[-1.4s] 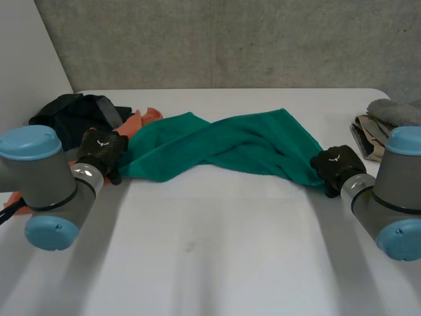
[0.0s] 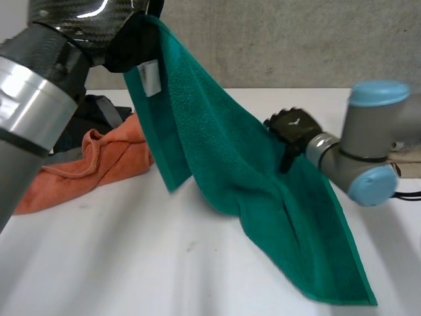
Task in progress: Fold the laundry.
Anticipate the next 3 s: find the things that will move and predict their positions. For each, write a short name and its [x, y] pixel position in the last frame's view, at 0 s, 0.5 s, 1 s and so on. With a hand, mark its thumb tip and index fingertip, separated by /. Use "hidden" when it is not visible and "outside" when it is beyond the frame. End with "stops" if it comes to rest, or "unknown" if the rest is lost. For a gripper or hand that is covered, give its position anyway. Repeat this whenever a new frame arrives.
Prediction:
green towel: [250, 172] [223, 91] [223, 115] [234, 163] [250, 201] [244, 83] [256, 134]
left robot hand: [151, 43]/[155, 23] [95, 27]/[98, 14] [96, 110]/[100, 99] [108, 195]/[114, 184] [101, 220]/[109, 208] outside [107, 225]/[115, 211]
right robot hand: [284, 171]/[268, 131] [355, 71]/[347, 48] [360, 127]/[356, 112] [371, 207]/[364, 192] [406, 218]/[392, 205] outside outside

